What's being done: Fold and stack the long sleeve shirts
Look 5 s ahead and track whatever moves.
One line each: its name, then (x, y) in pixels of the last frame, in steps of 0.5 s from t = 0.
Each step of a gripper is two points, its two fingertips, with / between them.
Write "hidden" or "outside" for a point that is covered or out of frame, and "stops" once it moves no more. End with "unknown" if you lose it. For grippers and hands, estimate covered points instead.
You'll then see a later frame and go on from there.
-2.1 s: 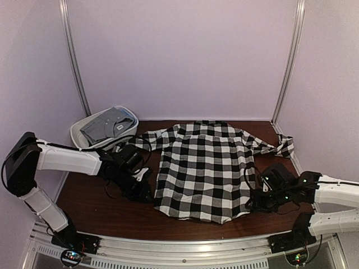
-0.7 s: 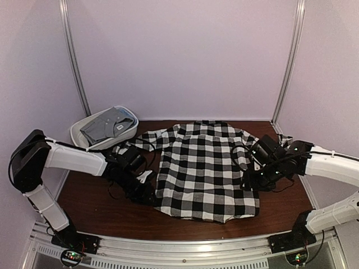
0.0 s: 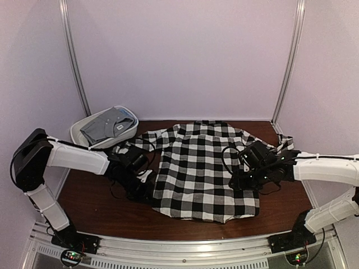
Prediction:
black and white checkered shirt: (205, 168) (197, 174) (195, 180) (194, 180) (194, 180) (194, 180) (194, 180) (194, 180) (194, 180) (192, 180) (191, 181)
left gripper: (153, 203)/(154, 201) (140, 212)/(141, 210) (138, 203)/(143, 198) (149, 170)/(157, 164) (159, 151)/(167, 146) (161, 153)/(167, 148) (157, 150)/(166, 146) (172, 141)/(181, 141) (163, 151)/(170, 146) (164, 158)/(169, 152) (181, 164)/(184, 160)
right gripper: (231, 188)/(229, 184) (230, 210)/(228, 207) (232, 204)/(230, 197) (223, 172)/(220, 166) (225, 159)/(222, 154) (248, 159)/(244, 154) (273, 153)/(265, 146) (275, 155)/(264, 149) (282, 152)/(280, 151) (248, 130)/(247, 128) (226, 152)/(226, 149)

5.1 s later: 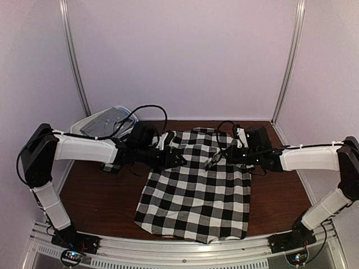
black and white checkered shirt: (191, 181) (191, 180) (191, 180) (191, 181) (191, 181) (190, 181) (189, 180) (188, 180) (187, 179) (184, 178) (182, 178)
left gripper: (183, 165)/(187, 161) (189, 167)/(199, 156) (198, 161)/(205, 145) (202, 153)/(205, 145) (195, 151)/(195, 149) (177, 136)/(177, 134) (170, 130)/(170, 127) (172, 120)/(172, 118) (173, 111)/(173, 109) (173, 96)/(173, 94) (172, 99)/(172, 97)
right gripper: (223, 155)/(222, 153) (220, 145)/(220, 143) (218, 142)/(218, 139) (218, 143)/(218, 141) (226, 159)/(224, 152) (241, 178)/(239, 172) (242, 199)/(239, 193) (240, 222)/(236, 217) (238, 231)/(236, 227) (225, 223)/(224, 221) (206, 219)/(205, 216)

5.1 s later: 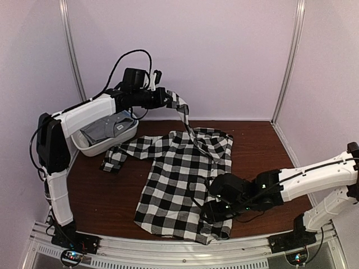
left gripper: (172, 100)/(172, 98) (171, 102)/(171, 100) (171, 102)/(171, 100) (171, 102)/(171, 100) (171, 102)/(171, 100) (171, 102)/(171, 99) (170, 101)/(170, 99) (170, 101)/(170, 99) (168, 100)/(168, 97) (160, 96)/(160, 94) (159, 105)/(159, 103)
right gripper: (203, 218)/(202, 216) (205, 226)/(204, 224) (198, 231)/(196, 229) (197, 234)/(195, 232) (195, 237)/(193, 235) (192, 236)/(190, 234) (189, 234)/(187, 232) (185, 233)/(183, 230) (181, 231)/(179, 229) (180, 232)/(178, 230) (187, 221)/(183, 217)

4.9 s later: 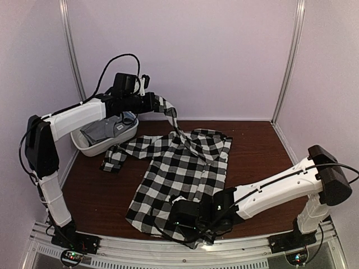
black and white checkered shirt: (177, 178) (177, 178) (177, 179) (177, 181) (177, 182) (177, 182) (177, 182) (178, 181) (186, 179) (192, 176) (198, 174)
left gripper: (159, 104)/(159, 101) (158, 109)/(158, 107) (172, 120)/(172, 117) (195, 149)/(196, 147) (202, 184)/(203, 181) (197, 197)/(203, 192) (184, 194)/(190, 189) (148, 194)/(151, 189) (154, 200)/(156, 198) (160, 196)/(162, 193) (166, 192)/(169, 189)
right gripper: (183, 235)/(179, 231) (199, 178)/(195, 172) (217, 152)/(214, 147) (221, 145)/(219, 142) (222, 144)/(220, 142) (220, 148)/(218, 145) (215, 159)/(211, 154) (209, 167)/(206, 163) (216, 163)/(214, 161) (222, 166)/(220, 163) (228, 169)/(226, 165)

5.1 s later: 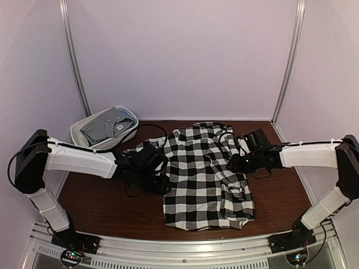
black and white checkered shirt: (199, 174) (198, 174) (197, 174) (200, 174) (205, 175) (205, 175) (205, 175) (205, 175) (207, 176) stops
left gripper: (167, 191)/(170, 188) (159, 183)/(163, 178) (138, 170)/(142, 164) (115, 164)/(120, 158) (111, 168)/(115, 163) (111, 170)/(116, 164) (112, 171)/(117, 165) (115, 161)/(117, 158) (135, 150)/(136, 148) (161, 168)/(162, 166) (161, 182)/(164, 178)
right gripper: (229, 169)/(227, 165) (229, 201)/(226, 195) (228, 201)/(226, 198) (231, 200)/(230, 197) (236, 193)/(234, 188) (232, 178)/(230, 172) (232, 174)/(229, 167) (231, 172)/(228, 165) (229, 169)/(226, 163) (227, 169)/(224, 162) (224, 170)/(221, 163)

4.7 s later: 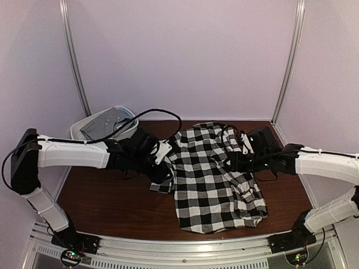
left gripper: (168, 179)/(170, 177) (157, 184)/(161, 179) (151, 188)/(156, 181) (153, 188)/(156, 183) (155, 180)/(157, 178) (160, 168)/(161, 166) (161, 161)/(162, 158) (159, 152)/(160, 149) (162, 158)/(164, 154) (171, 168)/(176, 163) (177, 175)/(183, 169)
right gripper: (226, 169)/(223, 163) (223, 171)/(220, 164) (219, 172)/(217, 165) (213, 175)/(210, 168) (197, 179)/(193, 172) (171, 182)/(167, 175) (165, 178)/(161, 170) (169, 167)/(166, 163) (203, 153)/(201, 151) (226, 154)/(224, 152) (229, 165)/(226, 161)

